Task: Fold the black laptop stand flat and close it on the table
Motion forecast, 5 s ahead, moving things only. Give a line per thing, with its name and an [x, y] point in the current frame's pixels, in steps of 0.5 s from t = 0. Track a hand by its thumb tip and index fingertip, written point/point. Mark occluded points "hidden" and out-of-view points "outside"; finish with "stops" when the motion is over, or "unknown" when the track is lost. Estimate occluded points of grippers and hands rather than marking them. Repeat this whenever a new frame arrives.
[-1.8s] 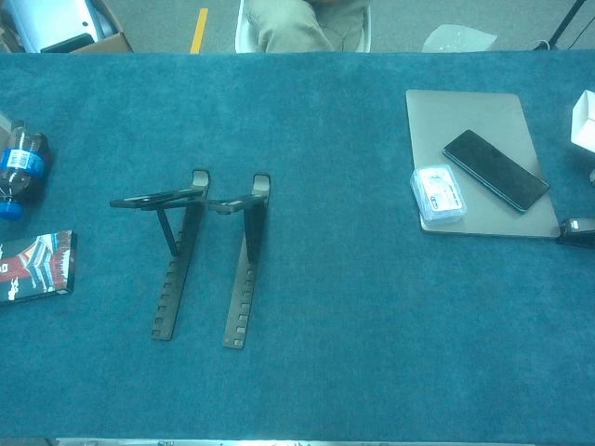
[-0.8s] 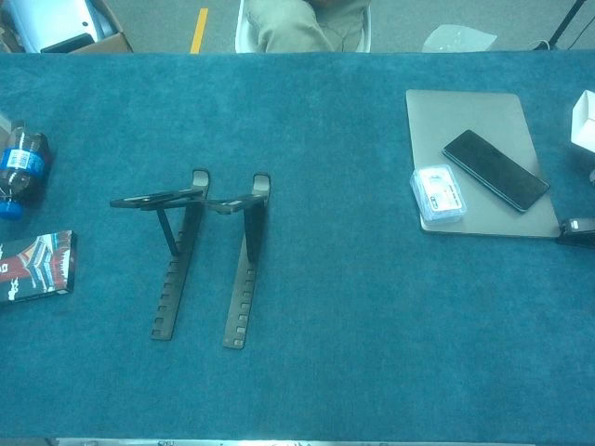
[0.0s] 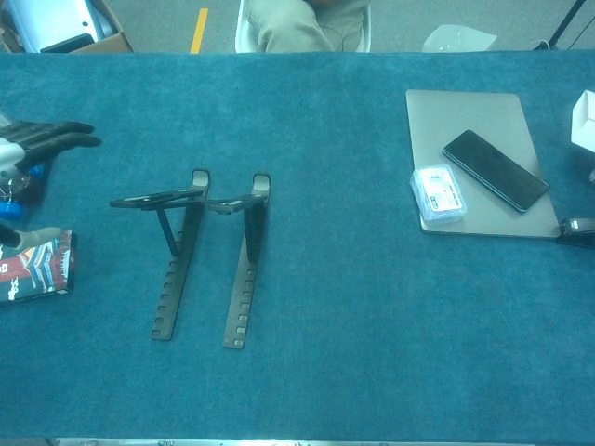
black laptop stand: [207, 243] [207, 243] [208, 240] [209, 234] [211, 223] [213, 211] [214, 207] [218, 206] [219, 205] [223, 207] [231, 200]
left robot hand: [61, 231]/[101, 142] [131, 237]/[176, 154] [158, 213]/[199, 130] [179, 186]/[217, 103] [197, 167]/[231, 88] [201, 154]/[232, 78] [206, 154]/[236, 84] [218, 161]/[246, 95] [217, 160]/[248, 95] [226, 159]/[258, 91] [239, 151]/[269, 84]
right robot hand: outside outside outside outside [543, 153]/[535, 19] [542, 160]/[532, 26] [550, 157]/[545, 21] [560, 155]/[558, 19] [565, 158]/[565, 21] stops

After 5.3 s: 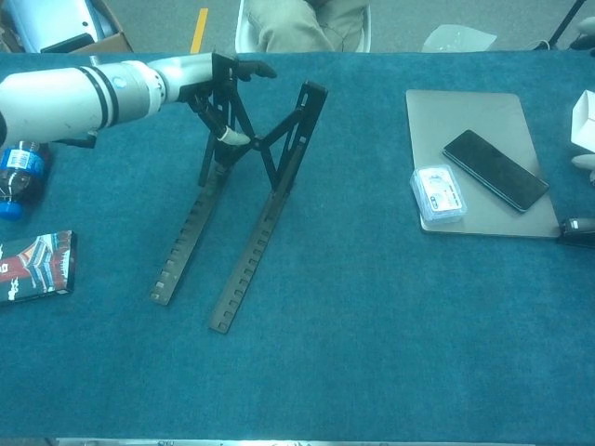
black laptop stand: [239, 188] [238, 178] [230, 180] stops
left robot hand: [250, 140]/[276, 76] [249, 139]/[271, 78] [217, 145]/[245, 83] [195, 146]/[229, 84] [177, 131]/[206, 61] [136, 116]/[158, 63] [109, 132]/[131, 89] [145, 170]/[171, 135] [192, 169]/[215, 139] [206, 166]/[225, 140] [216, 168]/[233, 144]
right robot hand: [572, 161]/[575, 24] [575, 162]/[582, 26] [573, 163]/[579, 30] [574, 164]/[580, 29] [570, 166]/[575, 33] [568, 149]/[575, 7] [554, 128]/[563, 0] [551, 134]/[559, 0] [560, 139]/[565, 3] [575, 140]/[583, 5] [584, 139]/[592, 6]

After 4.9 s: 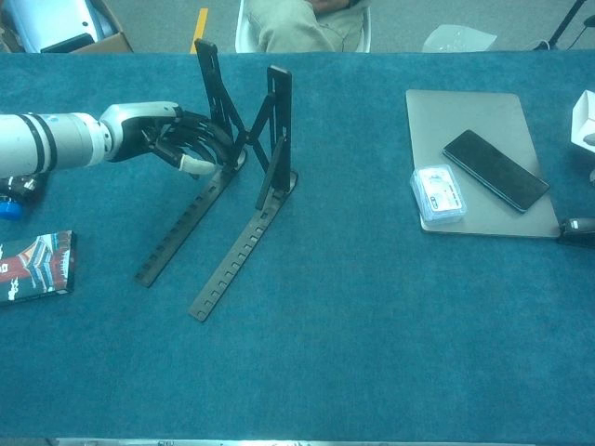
left robot hand: [216, 168]/[232, 144] [205, 173]/[224, 147] [198, 181]/[221, 153] [230, 183]/[253, 157] [260, 182]/[279, 157] [270, 179]/[284, 156] [264, 178]/[278, 157] [216, 167]/[234, 135] [197, 145]/[217, 105] [212, 137]/[231, 99] [210, 122]/[226, 78]
right robot hand: [583, 139]/[591, 7] [585, 140]/[591, 8] [580, 143]/[585, 11] [579, 144]/[585, 11] [581, 143]/[588, 11] outside outside outside [582, 149]/[591, 19] stops

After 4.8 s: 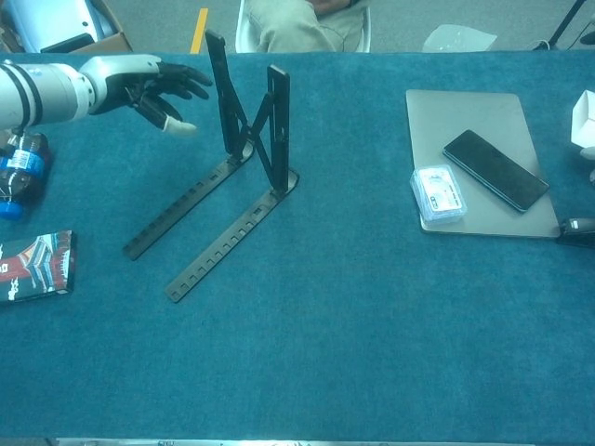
black laptop stand: [226, 168] [231, 171] [212, 187] [211, 196] [209, 202] stops
left robot hand: [196, 128]/[212, 84] [232, 113]/[248, 71] [207, 125]/[229, 95] [184, 127]/[209, 90] [162, 128]/[189, 82] [145, 125]/[167, 67] [122, 131]/[138, 74] [74, 141]/[91, 79] [66, 188]/[91, 121] [72, 187]/[98, 117] [73, 150]/[96, 78]
right robot hand: [581, 152]/[589, 22] [580, 152]/[589, 22] [575, 155]/[584, 24] [572, 156]/[581, 24] [571, 156]/[580, 23] [574, 154]/[582, 21] [580, 144]/[588, 11] [584, 138]/[593, 5] [569, 154]/[573, 19] [517, 198]/[493, 75] [448, 257]/[393, 160]

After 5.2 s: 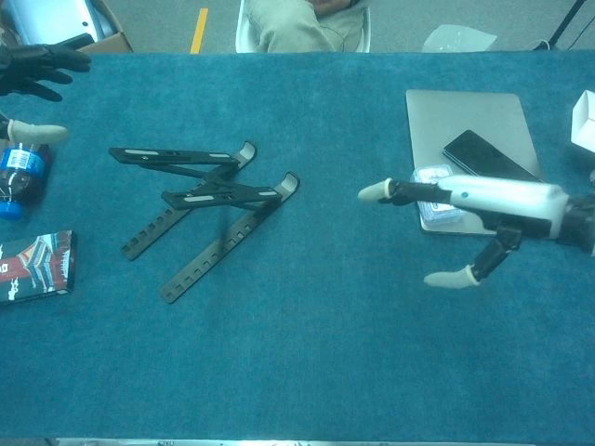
black laptop stand: [206, 202] [206, 202] [206, 202] [206, 202] [206, 202] [206, 202] [206, 202] [207, 202] [213, 201] [218, 207] [220, 211]
left robot hand: [69, 134]/[91, 61] [61, 100]/[86, 41] [45, 85]/[65, 19] [40, 84]/[62, 18] [38, 86]/[60, 19] [43, 93]/[65, 27] [34, 92]/[57, 24] [27, 89]/[49, 21] [25, 88]/[49, 21] [30, 88]/[53, 23] [51, 115]/[78, 48]
right robot hand: [424, 280]/[358, 195] [355, 308]/[298, 239] [298, 310]/[249, 245] [267, 302]/[224, 235] [259, 286]/[223, 218] [265, 289]/[228, 219] [231, 311]/[198, 245] [230, 283]/[202, 217] [251, 284]/[218, 220] [290, 274]/[247, 200] [343, 252]/[289, 170]

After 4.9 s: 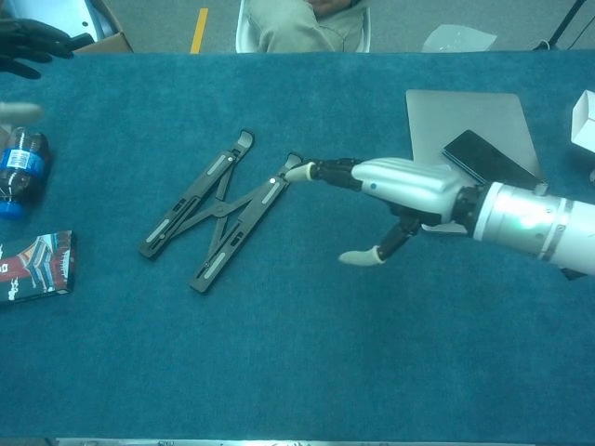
black laptop stand: [220, 211] [220, 211] [220, 211] [220, 211] [222, 212] [228, 217] [240, 228] [242, 230] stops
left robot hand: [44, 112]/[72, 40] [95, 131]/[120, 99] [131, 137]/[150, 136] [149, 164]/[158, 164] [156, 193]/[161, 190] [171, 219]/[178, 216] [187, 241]/[196, 239] [181, 220]/[191, 221] [191, 208]/[199, 213] stops
right robot hand: [338, 257]/[284, 177] [373, 215]/[321, 129] [402, 180]/[353, 87] [414, 175]/[368, 82] [421, 180]/[376, 87] [426, 180]/[384, 86] [429, 183]/[386, 90] [403, 214]/[342, 120] [357, 233]/[285, 153] [336, 242]/[267, 172] [316, 236]/[254, 172]

